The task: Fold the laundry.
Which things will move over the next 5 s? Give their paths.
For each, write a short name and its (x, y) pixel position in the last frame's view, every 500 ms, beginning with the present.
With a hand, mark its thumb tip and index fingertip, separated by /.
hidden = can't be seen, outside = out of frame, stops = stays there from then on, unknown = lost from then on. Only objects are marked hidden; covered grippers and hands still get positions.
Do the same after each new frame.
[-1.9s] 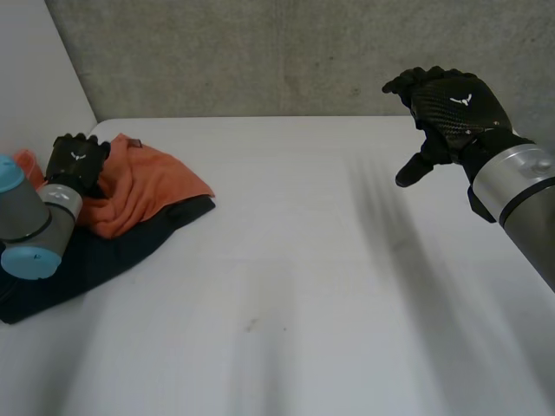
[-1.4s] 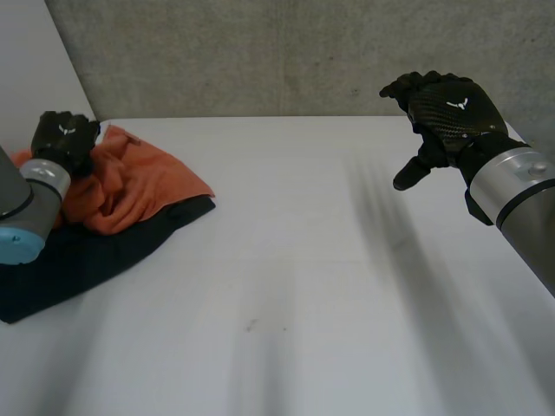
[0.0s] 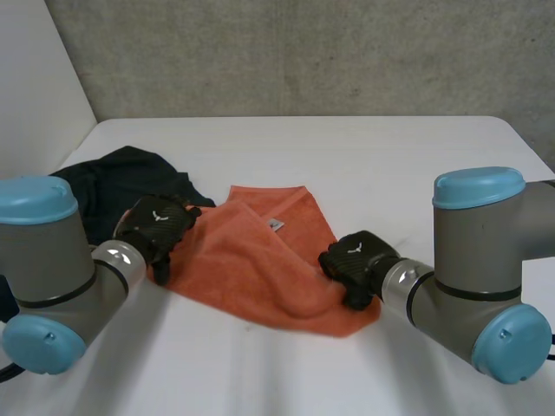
orange towel: (256, 263) (257, 254) (258, 244) (252, 264) (244, 291) (243, 296) (243, 296) (259, 277) (271, 284) stops
left robot hand: (162, 280)/(197, 212) (190, 249)/(221, 188) (218, 218)/(246, 163) (213, 242)/(241, 181) (200, 279)/(230, 209) (176, 299)/(202, 228) (150, 315)/(171, 246) (179, 293)/(211, 222) (222, 320)/(277, 262) (224, 312)/(258, 280) (189, 312)/(230, 263)
right robot hand: (351, 302)/(325, 264) (354, 292)/(315, 233) (357, 282)/(305, 201) (340, 276)/(287, 202) (317, 271)/(266, 211) (295, 252)/(248, 200) (272, 230)/(232, 185) (358, 183)/(330, 148) (453, 217)/(424, 178) (426, 251)/(385, 190) (323, 283)/(297, 240)

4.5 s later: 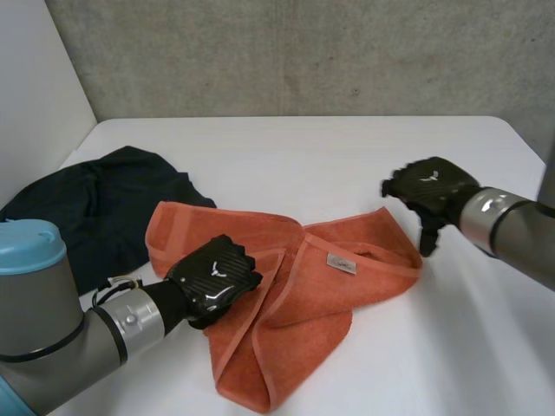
orange towel: (271, 284) (271, 284) (275, 285) (285, 283) (304, 275) (303, 269) (297, 263) stops
left robot hand: (224, 312)/(258, 280) (189, 312)/(230, 263) (218, 304)/(267, 256) (229, 284)/(277, 241) (210, 246)/(245, 212) (182, 239)/(206, 211) (152, 241)/(166, 217) (152, 242)/(165, 219) (154, 244)/(167, 221) stops
right robot hand: (426, 251)/(385, 190) (323, 283)/(297, 240) (366, 270)/(341, 235) (417, 246)/(392, 214) (480, 204)/(452, 167) (491, 226)/(460, 183) (490, 264)/(454, 214) (469, 276)/(438, 232) (456, 282)/(427, 239) (449, 281)/(420, 239) (445, 279)/(416, 237)

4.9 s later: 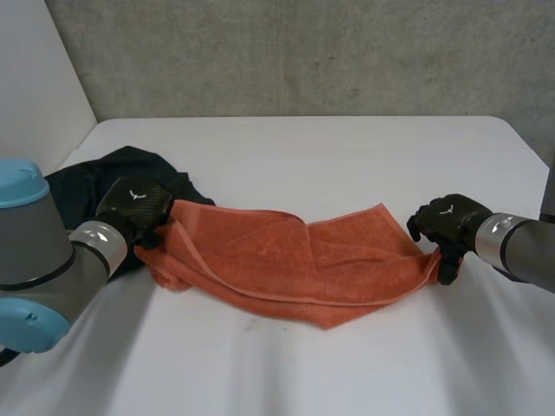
orange towel: (293, 263) (293, 263) (293, 263) (293, 263) (302, 165) (297, 81) (292, 46) (299, 191) (325, 262) (323, 286) (323, 287)
dark green garment: (88, 227) (88, 227) (88, 227) (88, 227) (88, 227) (88, 227) (88, 227) (88, 227) (88, 227) (88, 227) (79, 214)
left robot hand: (157, 242)/(168, 218) (160, 247)/(173, 219) (163, 252)/(178, 220) (166, 257)/(183, 221) (113, 99)/(115, 60) outside outside (168, 212)/(180, 182) (165, 349)/(188, 308) (121, 283)/(152, 204) (73, 246)/(92, 196)
right robot hand: (445, 280)/(415, 237) (447, 275)/(418, 238) (448, 270)/(421, 239) (450, 264)/(424, 240) (533, 127)/(515, 98) outside outside (445, 223)/(428, 192) (548, 312)/(508, 278) (553, 314)/(519, 285) (552, 320)/(516, 291)

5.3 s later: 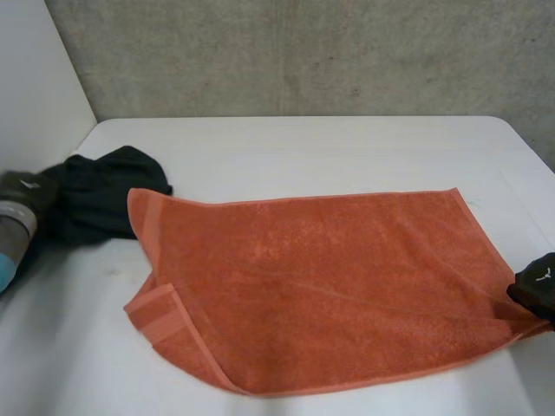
orange towel: (323, 288) (323, 288) (323, 288) (323, 288) (323, 288) (323, 288) (315, 252) (308, 217) (306, 184) (293, 77) (306, 208)
dark green garment: (74, 206) (40, 190) (42, 204) stops
left robot hand: (45, 224)/(55, 191) outside (78, 226)/(94, 171) (170, 310)/(202, 253) (155, 334)/(179, 290) (147, 319)/(172, 279) (102, 252)/(121, 213) (57, 185)/(69, 147) (111, 129)/(117, 97) (97, 91)/(99, 52) (122, 237)/(136, 199)
right robot hand: (552, 324)/(513, 295) (552, 323)/(512, 292) (551, 319)/(514, 284) (551, 319)/(512, 281) (550, 322)/(511, 284) (550, 322)/(511, 284) outside outside (507, 123)/(486, 94) (513, 54)/(495, 39) (501, 235)/(475, 203)

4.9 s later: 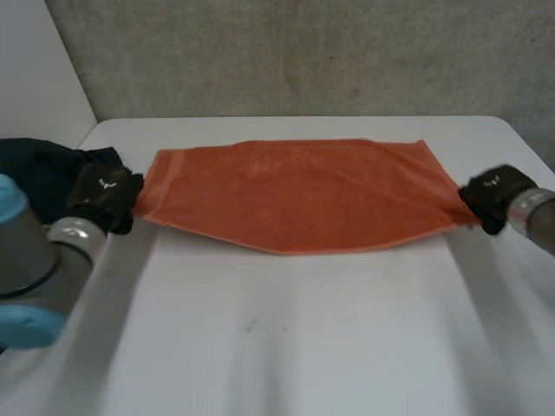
orange towel: (304, 192) (317, 269) (317, 243) (319, 245) (319, 245) (319, 245) (319, 245) (321, 244) (408, 250) (343, 251) (336, 250)
left robot hand: (127, 228)/(139, 191) (105, 274)/(127, 234) (147, 218)/(159, 177) (151, 229)/(163, 152) (153, 238)/(166, 161) (156, 248)/(169, 171) (159, 257)/(172, 180) (159, 256)/(171, 179) (161, 255)/(174, 177) (180, 243)/(197, 163) (232, 247)/(255, 166)
right robot hand: (488, 228)/(464, 196) (552, 262)/(517, 230) (481, 189)/(466, 160) (513, 205)/(493, 136) (514, 228)/(493, 167) (514, 250)/(494, 198) (514, 273)/(494, 230) (513, 252)/(504, 233) outside (297, 289)/(241, 234) (410, 275)/(394, 243)

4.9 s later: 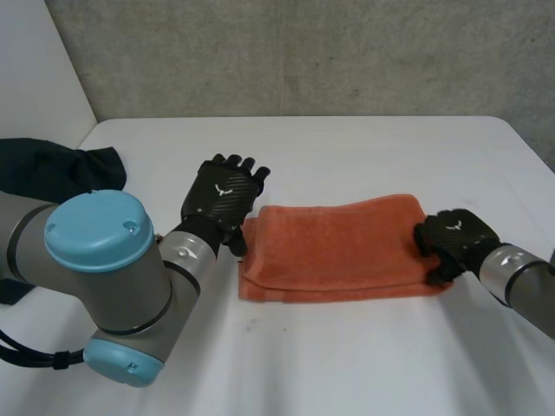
orange towel: (343, 251) (308, 243) (305, 253) (304, 254) (304, 254) (300, 253) (307, 246) (360, 212) (500, 178) (516, 185) (516, 185)
left robot hand: (240, 251)/(265, 172) (199, 228)/(215, 143) (265, 243)/(289, 160) (259, 287)/(271, 214) (274, 235)/(308, 146) (281, 234)/(322, 140) (283, 248)/(324, 156) (277, 255)/(316, 166) (275, 257)/(314, 168) (266, 247)/(301, 158) (249, 231)/(280, 141)
right robot hand: (433, 279)/(422, 249) (317, 258)/(279, 220) (339, 241)/(316, 167) (348, 270)/(324, 208) (379, 283)/(367, 214) (356, 291)/(349, 231) (339, 280)/(333, 234) (409, 189)/(396, 162) (531, 162)/(542, 132) outside outside

